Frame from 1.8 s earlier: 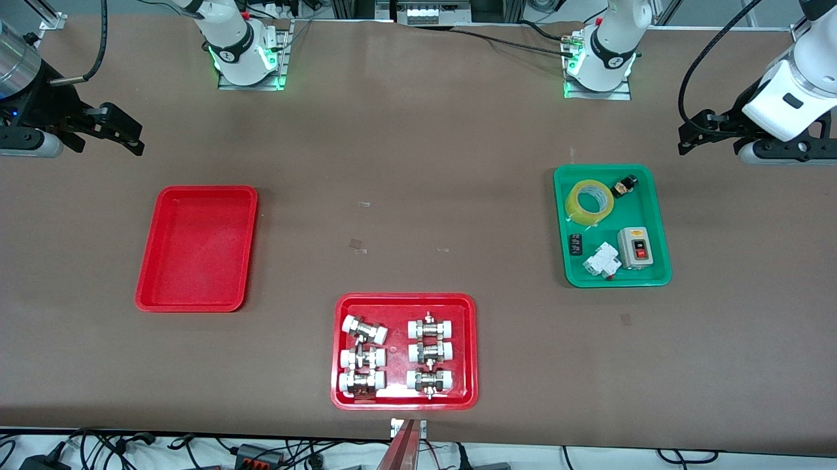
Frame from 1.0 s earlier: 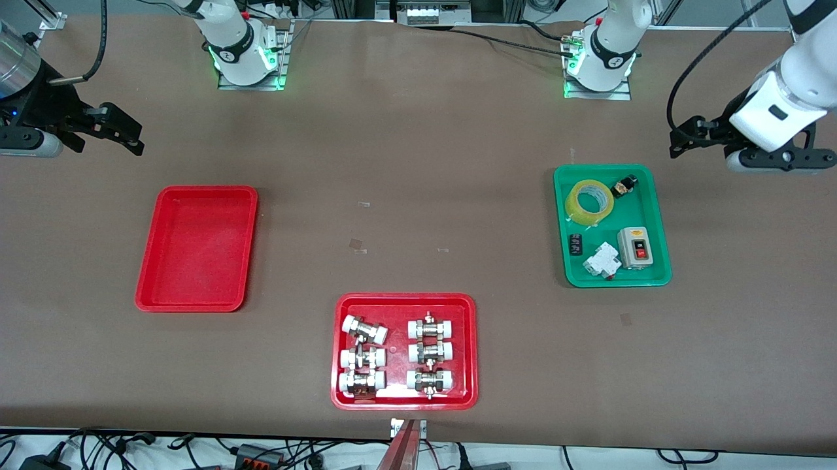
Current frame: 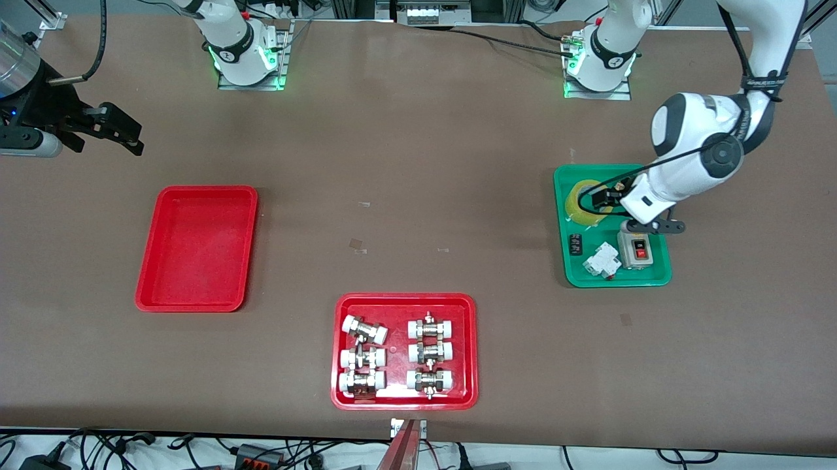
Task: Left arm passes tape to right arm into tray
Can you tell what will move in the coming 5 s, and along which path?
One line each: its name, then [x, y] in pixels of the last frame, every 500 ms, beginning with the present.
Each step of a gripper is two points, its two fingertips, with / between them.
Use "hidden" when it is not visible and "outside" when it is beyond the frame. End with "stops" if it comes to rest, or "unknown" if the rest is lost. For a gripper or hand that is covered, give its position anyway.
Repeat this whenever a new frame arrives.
yellow tape roll: [588, 202] [588, 202] [588, 202] [588, 202] [591, 203] [597, 202] [597, 188] [589, 176] [454, 202] [376, 231] [346, 247]
robot's left gripper: [596, 207]/[631, 208] [589, 201]/[623, 203] [588, 203]/[620, 205] [592, 205]/[618, 207] [600, 207]/[611, 207] [616, 205]/[624, 205] [653, 192]/[663, 192] [606, 172]/[617, 172] [469, 199]/[478, 197] [381, 219]/[387, 213] [351, 231]/[354, 224]
robot's right gripper: [83, 148]/[138, 151] [83, 148]/[138, 151] [83, 148]/[138, 151] [83, 148]/[138, 151] [83, 148]/[138, 151] [83, 148]/[138, 151] [79, 149]/[134, 152] [84, 156]/[138, 159] [112, 155]/[162, 157] [192, 172]/[223, 163] [251, 238]/[268, 225]

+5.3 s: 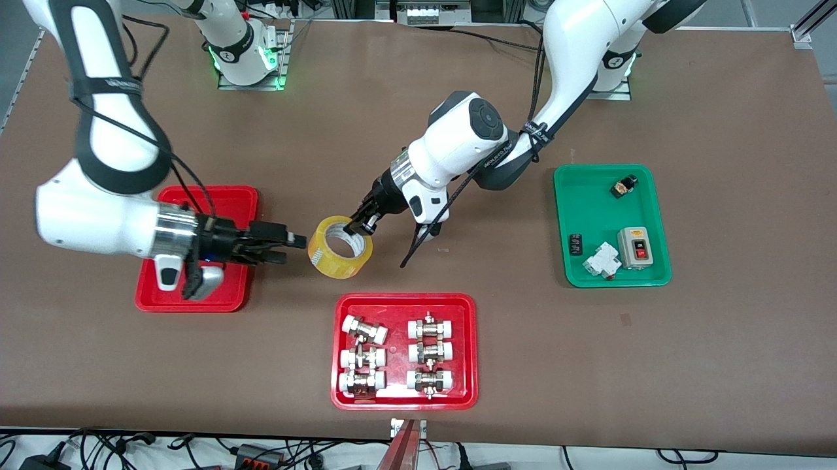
yellow tape roll: [340, 247] [340, 247] [340, 248] [320, 249] [270, 248] [226, 246] [208, 243] [205, 248] stops
robot's left gripper: [345, 232]/[349, 225] [345, 232]/[348, 225] [346, 234]/[349, 227] [350, 248]/[358, 233] [418, 295]/[440, 269] [493, 262]/[531, 251] [633, 205]/[679, 210] [694, 200]/[748, 202] [680, 166]/[732, 166] stops
robot's right gripper: [285, 258]/[304, 243] [319, 265]/[340, 251] [328, 264]/[341, 255] [325, 267]/[338, 259] [285, 271]/[297, 264] [211, 258]/[219, 251] [200, 253]/[208, 243] [178, 263]/[197, 244] [147, 261]/[180, 241] [118, 202]/[162, 193] [100, 152]/[150, 147]

